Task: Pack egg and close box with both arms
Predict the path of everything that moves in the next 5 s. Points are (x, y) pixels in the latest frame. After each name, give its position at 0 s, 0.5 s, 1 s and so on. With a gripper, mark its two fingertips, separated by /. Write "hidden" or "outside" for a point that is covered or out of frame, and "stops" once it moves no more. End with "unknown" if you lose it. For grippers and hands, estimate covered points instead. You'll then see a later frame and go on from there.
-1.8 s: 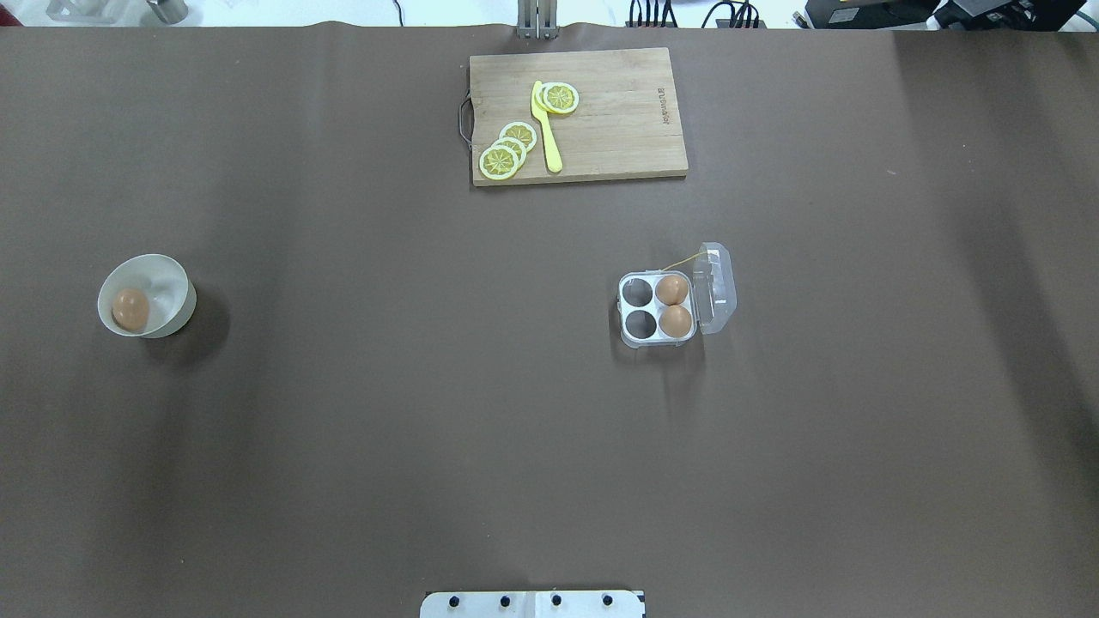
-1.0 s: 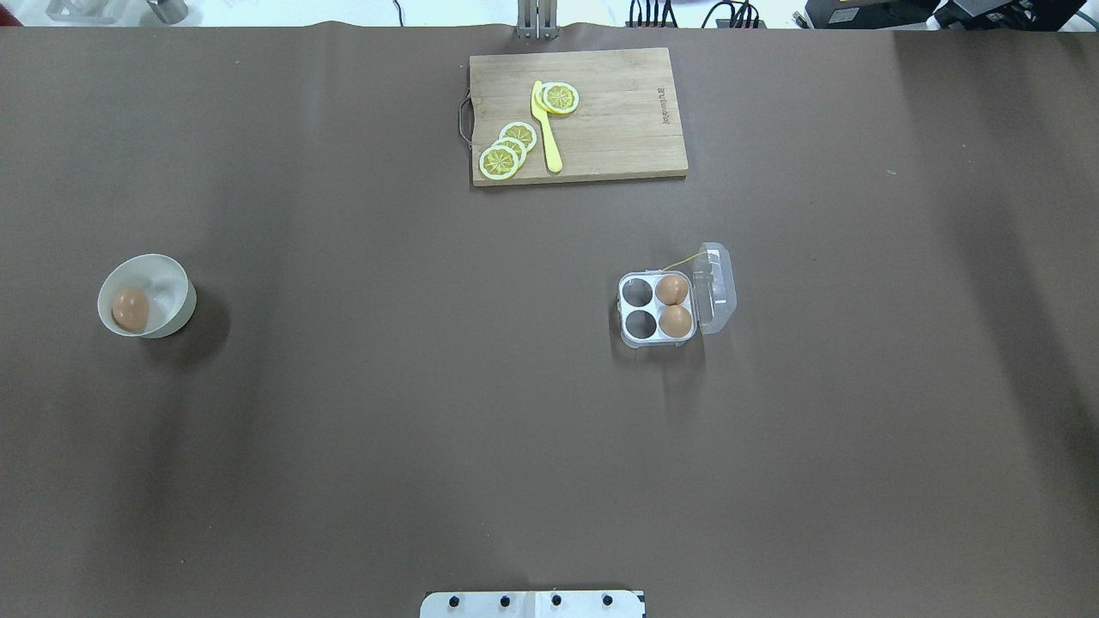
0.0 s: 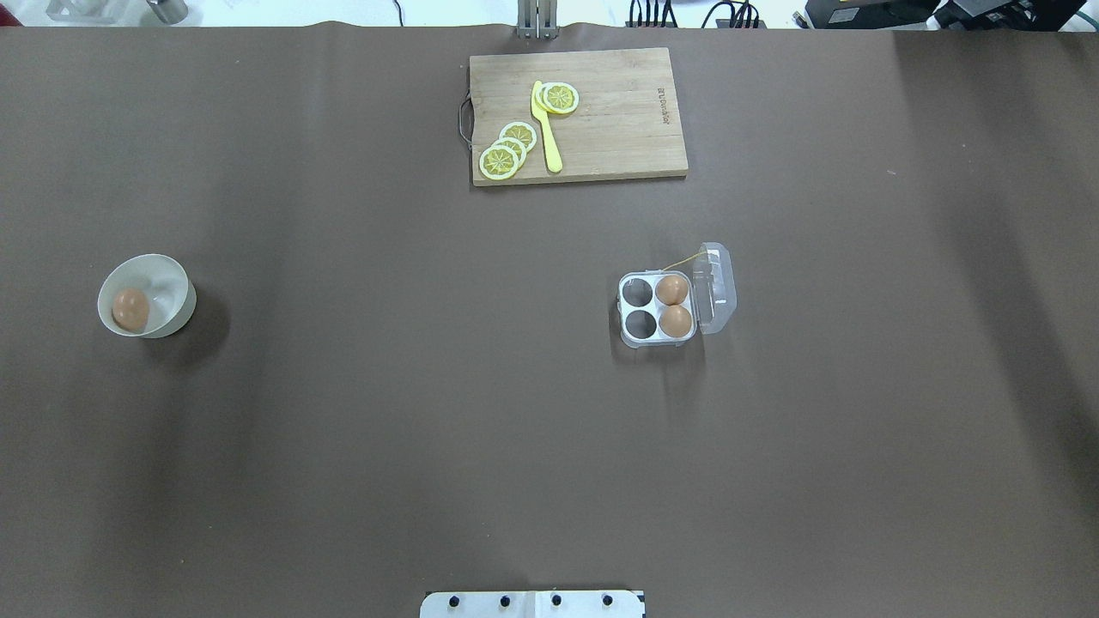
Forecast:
robot's left gripper: outside outside outside outside outside outside (27, 157)/(95, 160) (75, 201)/(142, 203) (87, 246)/(152, 247) (102, 266)/(167, 268) (109, 278)/(167, 279)

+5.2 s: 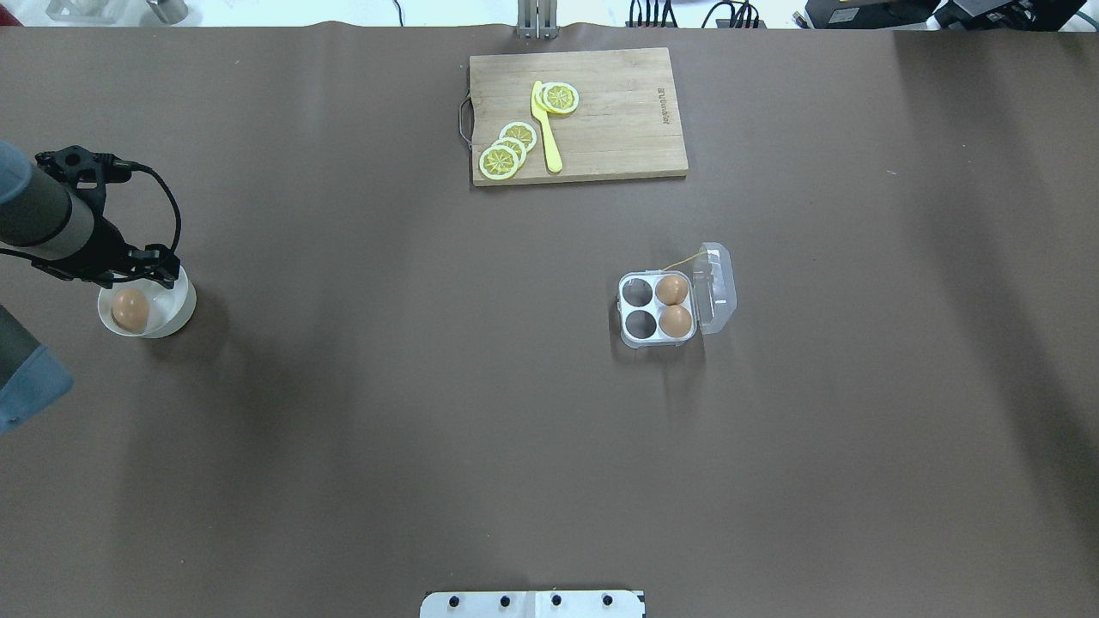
robot's left gripper: (113, 282)/(170, 283) (110, 291)/(167, 292) (110, 298)/(167, 298) (113, 304)/(171, 303) (112, 306)/(169, 305) (112, 309)/(169, 309) (119, 314)/(176, 314) (127, 317)/(176, 317) (134, 317)/(173, 317) (138, 315)/(173, 315) (120, 300)/(155, 300)

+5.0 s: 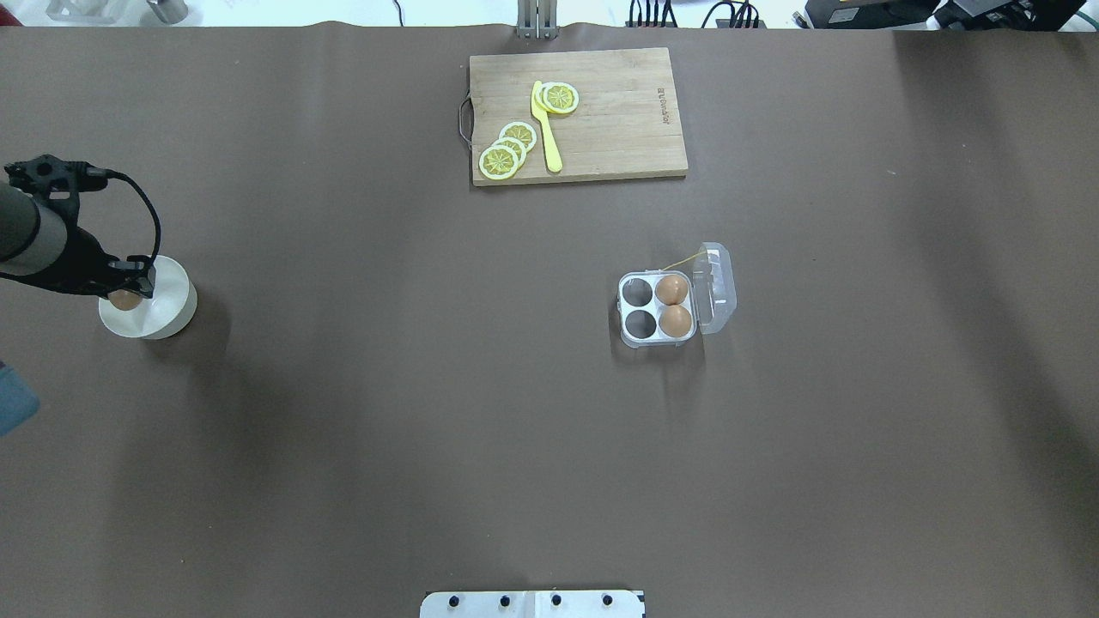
brown egg: (124, 292) (164, 236) (341, 178) (473, 212) (545, 232) (612, 251) (631, 278) (639, 290) hidden hidden hidden
robot's left gripper: (116, 295)/(151, 294) (147, 232)/(183, 227) (331, 183)/(365, 173) (471, 222)/(502, 212) (562, 256)/(592, 247) (605, 263)/(635, 254) (621, 287)/(651, 280) (629, 292)/(670, 282) (626, 277)/(688, 260) (568, 221)/(632, 200) (409, 169)/(480, 152)
robot's right gripper: outside outside outside outside outside outside outside outside outside outside (1005, 188)/(1069, 201)

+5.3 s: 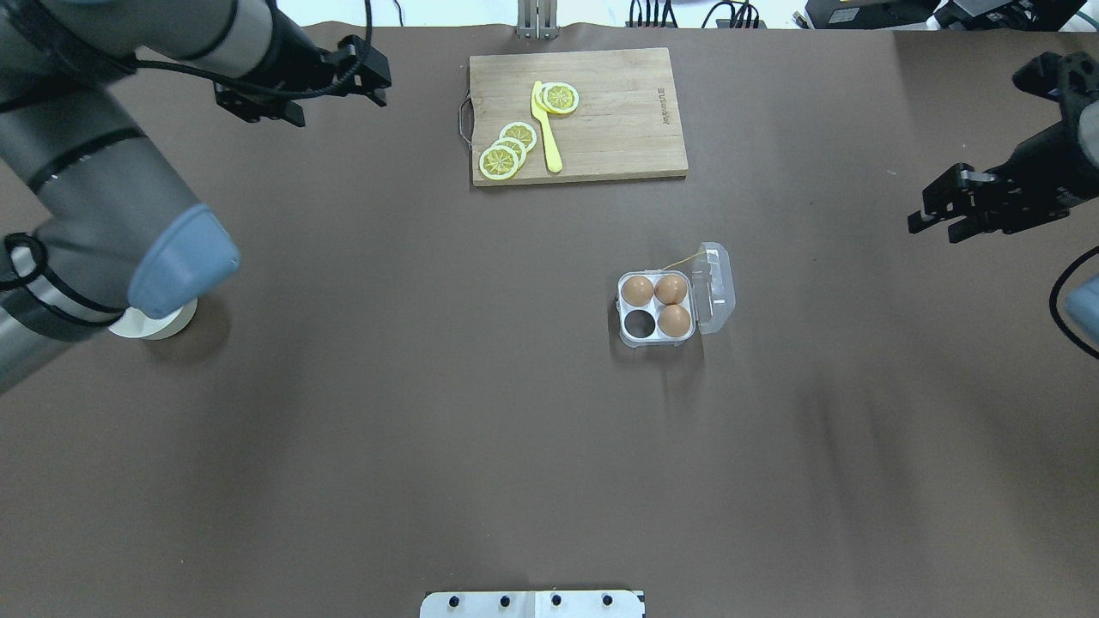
robot's left gripper: (307, 118)/(382, 100) (219, 63)/(298, 46) (205, 53)/(285, 35) (201, 51)/(280, 33) (188, 50)/(268, 34) (165, 60)/(244, 47) (108, 81)/(189, 78) outside/(50, 84) outside outside outside
robot's right gripper: (910, 226)/(952, 235) (842, 270)/(842, 270) (786, 299)/(786, 299) (722, 293)/(722, 293) (651, 269)/(651, 269) (624, 250)/(625, 250) (693, 163)/(726, 180) (890, 120)/(962, 121) (1091, 157)/outside outside outside

